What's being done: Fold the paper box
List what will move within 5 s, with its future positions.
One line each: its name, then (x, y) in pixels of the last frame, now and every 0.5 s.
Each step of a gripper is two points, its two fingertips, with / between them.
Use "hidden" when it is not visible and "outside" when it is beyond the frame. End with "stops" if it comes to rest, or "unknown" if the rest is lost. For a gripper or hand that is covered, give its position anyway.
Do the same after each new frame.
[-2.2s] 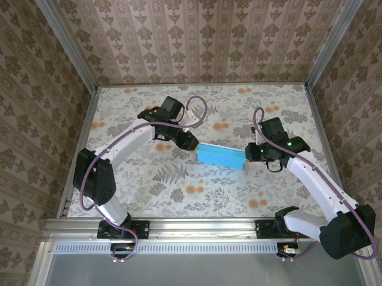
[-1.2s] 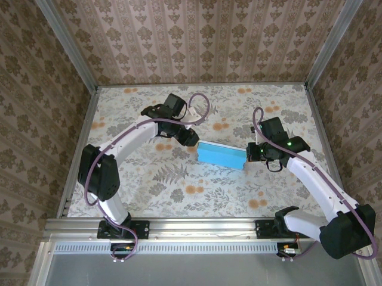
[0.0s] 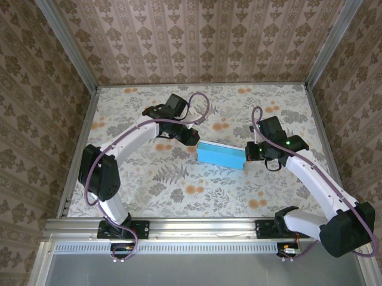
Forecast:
robot's left gripper: (198, 142)/(198, 142) (199, 142)/(199, 142) (199, 144)/(199, 144) (198, 147)/(199, 147) (199, 147)/(199, 147) (197, 147)/(199, 148) (200, 139)/(203, 140) (204, 143)/(206, 144) stops
robot's right gripper: (247, 153)/(247, 153) (246, 153)/(247, 153) (247, 155)/(247, 155) (246, 155)/(250, 156) (245, 149)/(245, 150) (244, 155)/(245, 155) (244, 154)/(244, 154) (244, 155)/(245, 155) (245, 153)/(245, 153) (245, 156)/(246, 156) (224, 147)/(244, 143)

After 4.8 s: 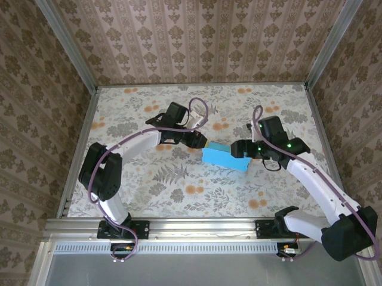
blue paper box: (226, 157) (226, 156) (224, 157) (221, 160) (220, 153) (215, 148) stops
robot's left gripper: (206, 144)/(208, 145) (206, 142)/(209, 143) (191, 129)/(202, 133) (166, 133)/(178, 138) (160, 137)/(173, 141) (154, 137)/(169, 142) (152, 138)/(168, 142) (145, 140)/(163, 142) (128, 139)/(149, 140) (117, 143)/(138, 143) (115, 138)/(135, 138)
robot's right gripper: (232, 150)/(249, 150) (222, 153)/(241, 144) (220, 160)/(233, 151) (219, 163)/(226, 158) (219, 156)/(223, 151) (212, 146)/(216, 140) (199, 164)/(213, 147) (202, 154)/(221, 142) (240, 137)/(263, 137) (266, 134)/(289, 138) (261, 131)/(283, 133)

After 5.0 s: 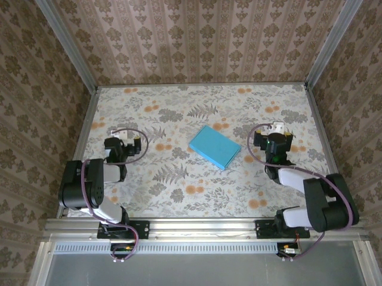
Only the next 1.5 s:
robot's right gripper: (261, 131)/(283, 133) (258, 130)/(279, 131) (255, 132)/(275, 132) unknown

